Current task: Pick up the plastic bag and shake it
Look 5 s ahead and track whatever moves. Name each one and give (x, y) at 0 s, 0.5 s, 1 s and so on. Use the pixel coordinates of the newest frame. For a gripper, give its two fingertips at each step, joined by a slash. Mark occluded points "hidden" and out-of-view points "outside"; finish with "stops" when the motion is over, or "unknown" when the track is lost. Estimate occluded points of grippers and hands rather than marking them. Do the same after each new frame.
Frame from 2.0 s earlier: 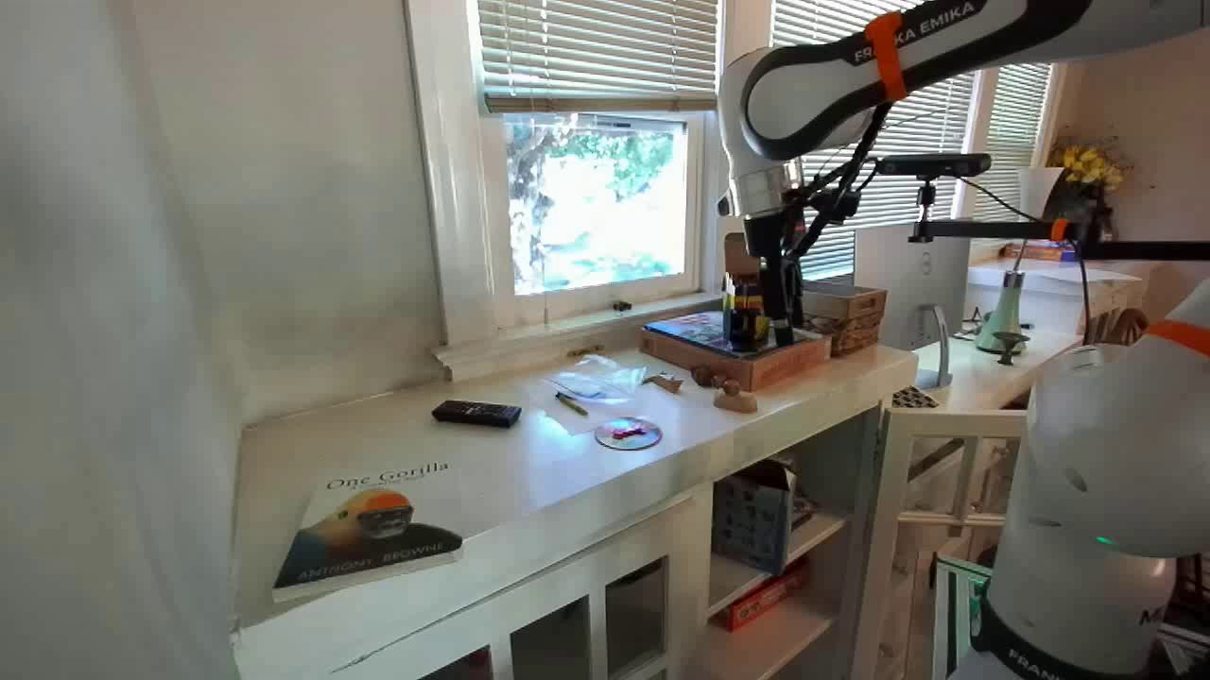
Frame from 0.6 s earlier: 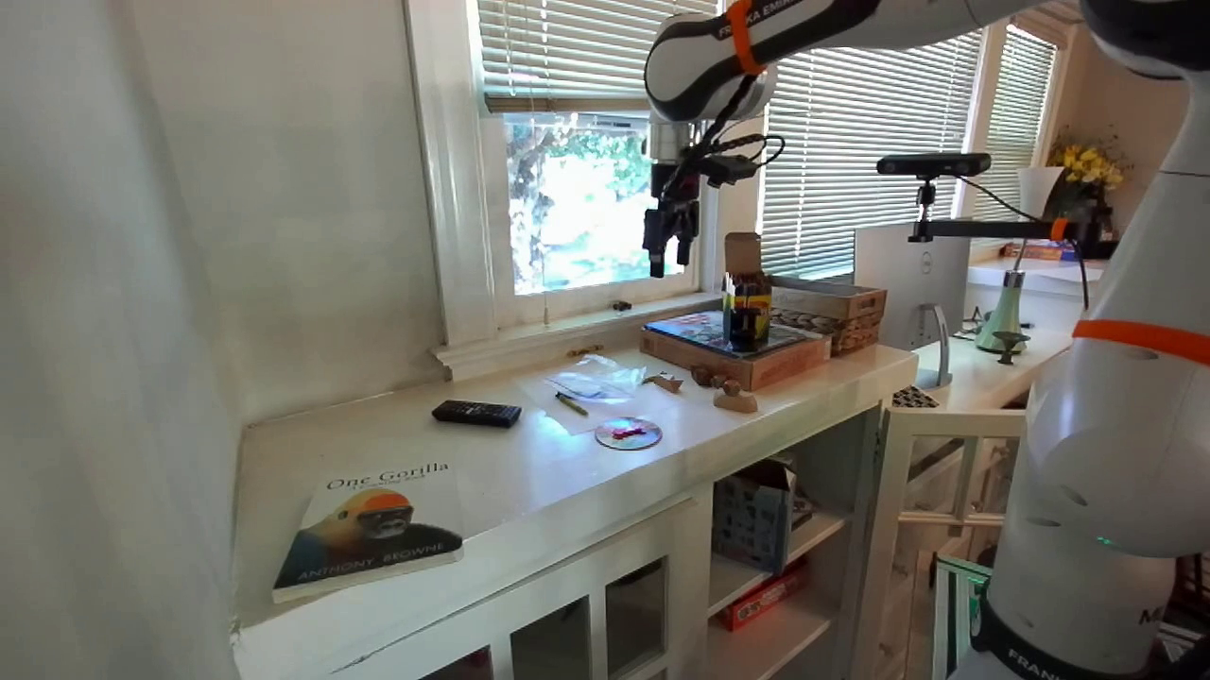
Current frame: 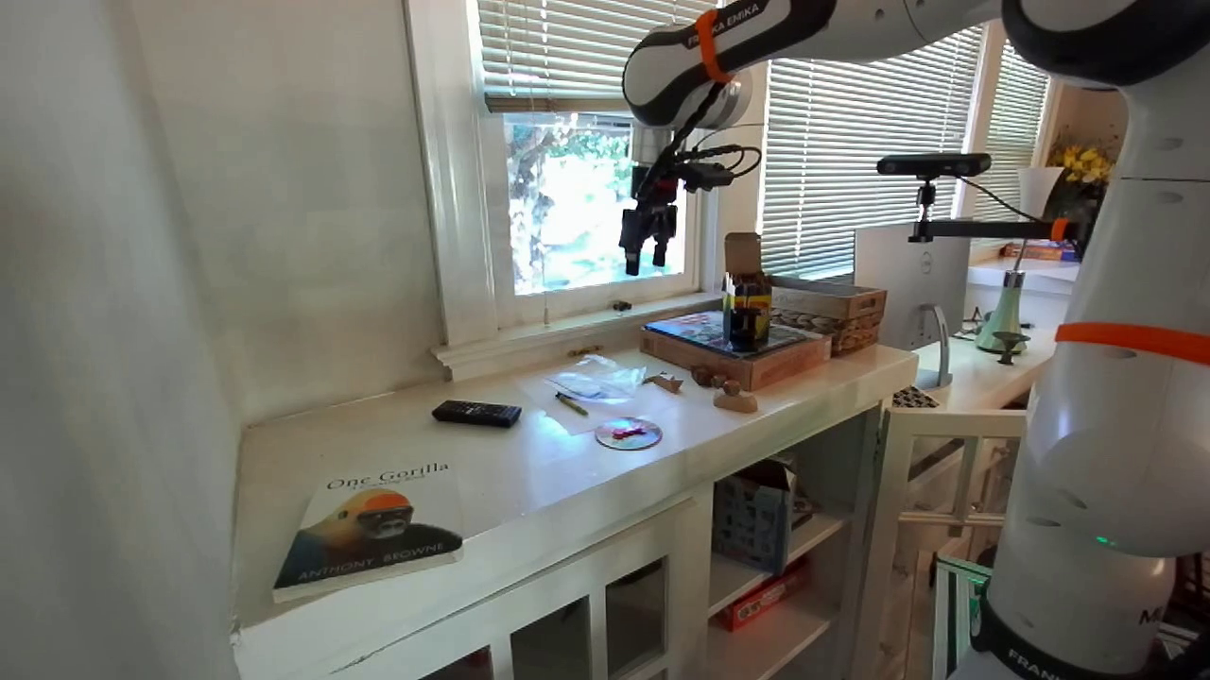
gripper: (659, 267)/(635, 276) (649, 274)/(624, 281) (636, 307)/(609, 309) (638, 336)/(622, 340) (625, 348)/(611, 353) (621, 345)/(604, 352) (622, 343)/(603, 351) (622, 343)/(602, 350) (620, 354)/(605, 360) (619, 361)/(611, 365) (613, 366)/(609, 368)

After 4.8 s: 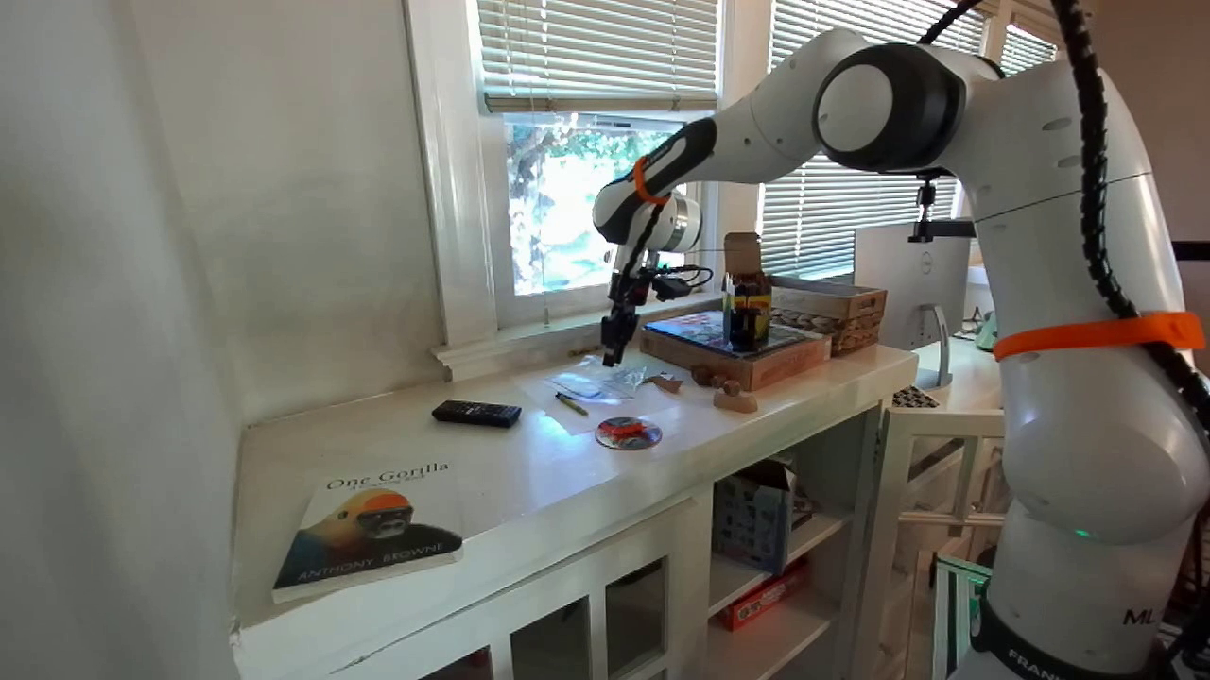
clear plastic bag: (599, 378) (599, 378) (599, 378) (599, 379) (598, 381) (597, 382) (594, 356) (590, 334) (587, 317) (586, 304) (588, 296)
gripper: (616, 364)/(610, 367) (611, 367)/(609, 368) (613, 366)/(609, 368) (614, 368)/(610, 370) (615, 374)/(613, 375) (614, 373)/(613, 373) (618, 334)/(618, 334) (603, 306)/(603, 306) (600, 280)/(599, 281) (594, 247)/(594, 248) (601, 238)/(601, 238)

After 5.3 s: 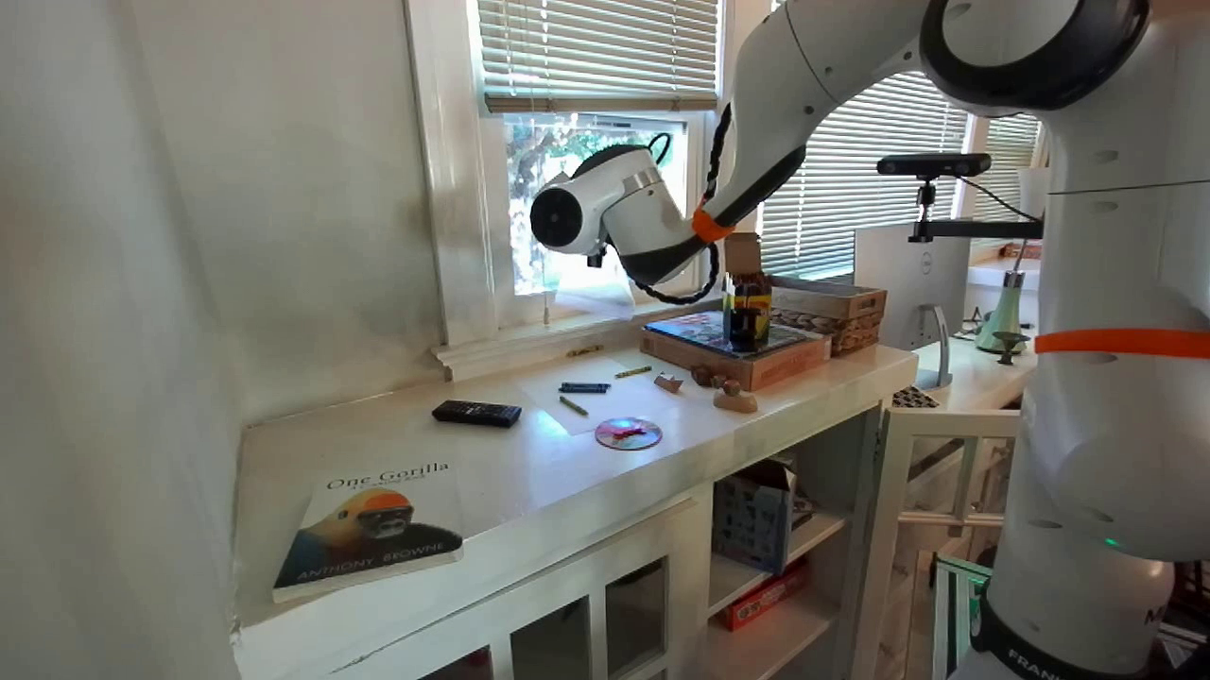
gripper: (604, 233)/(604, 233) (617, 220)/(617, 220) (623, 206)/(623, 206) (625, 217)/(625, 217) (619, 228)/(619, 229) (614, 241)/(614, 241) (611, 228)/(611, 228) (610, 225)/(610, 225) (609, 214)/(609, 214) (611, 219)/(611, 220) (616, 269)/(616, 270)

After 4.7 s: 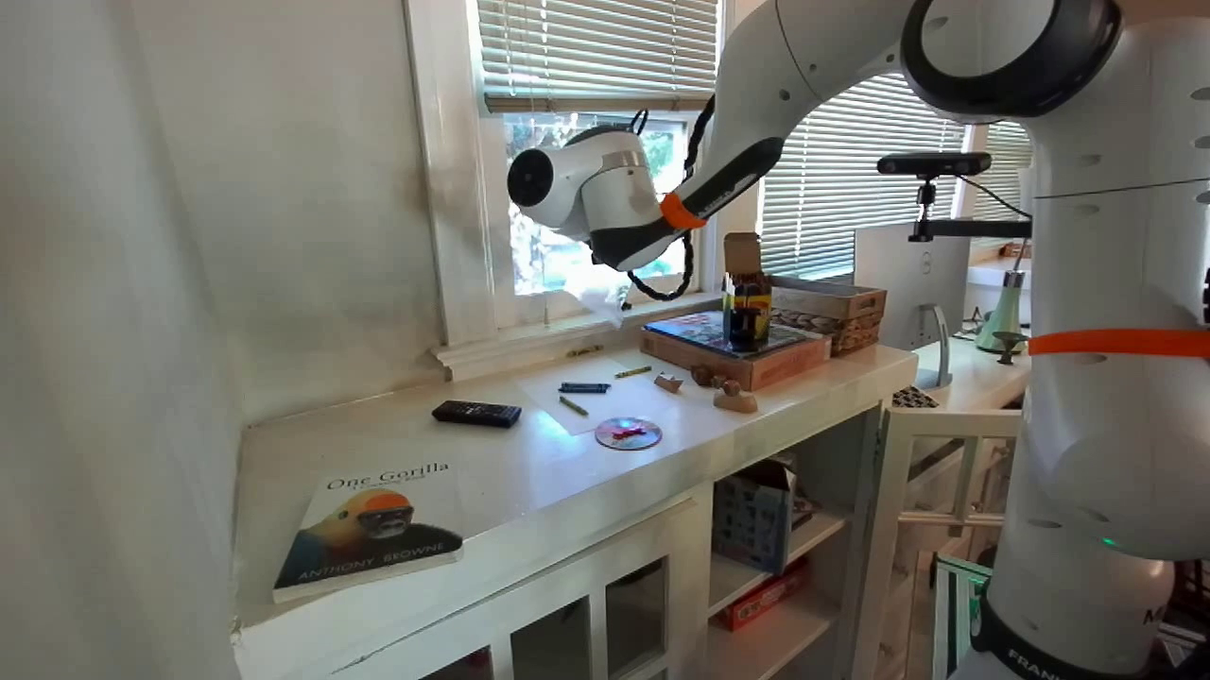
clear plastic bag: (599, 285) (610, 319) (626, 328) (666, 288) (668, 293) (653, 292) (641, 292) (636, 298) stops
gripper: (612, 237)/(612, 237) (619, 276)/(619, 276) (633, 291)/(633, 291) (676, 249)/(676, 249) (679, 252)/(679, 252) (660, 248)/(660, 248) (644, 255)/(644, 255) (643, 255)/(643, 255) (645, 261)/(645, 261) (658, 252)/(658, 252) (651, 239)/(651, 239)

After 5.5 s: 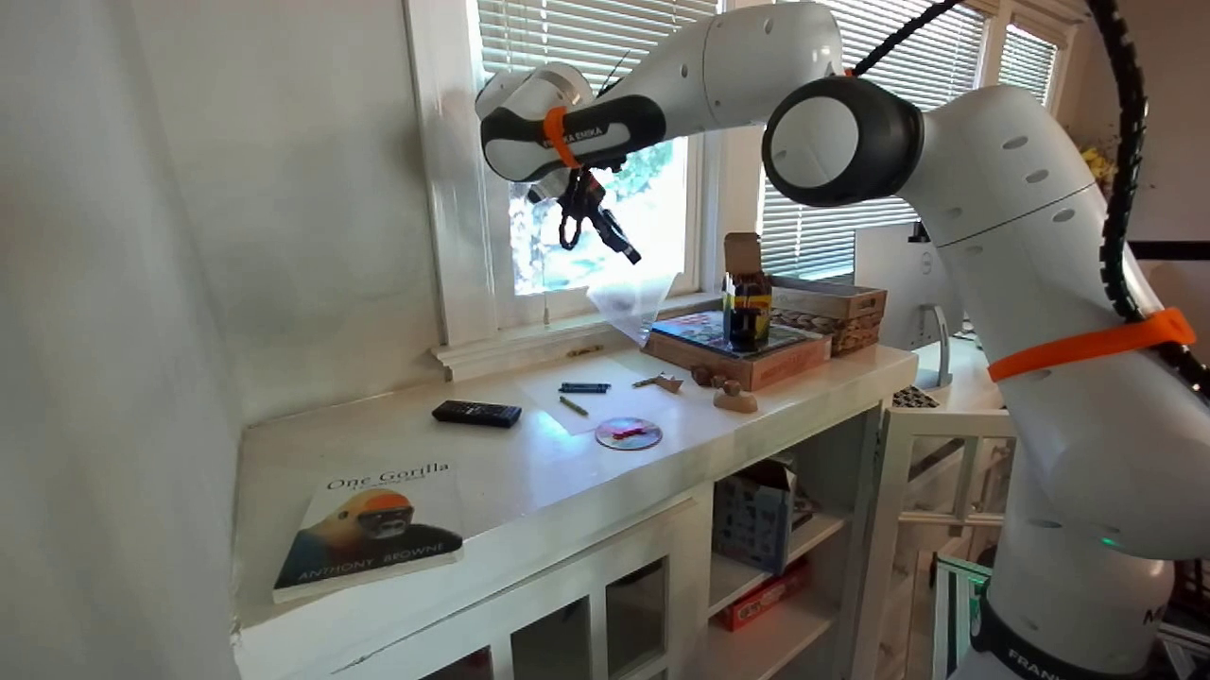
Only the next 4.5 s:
clear plastic bag: (631, 300) (641, 304) (651, 307) (624, 304) (597, 308) (570, 317) (560, 335) (535, 335) (510, 348) (499, 360)
olive green crayon: (573, 404) (573, 404) (573, 404) (571, 405) (547, 414) (527, 421) stops
gripper: (639, 259)/(639, 259) (661, 258)/(661, 258) (666, 261)/(665, 261) (631, 264)/(631, 264) (595, 257)/(595, 257) (576, 277)/(576, 277) (550, 305)/(550, 305) (518, 317)/(510, 334) (494, 296)/(471, 318) (557, 271)/(527, 274)

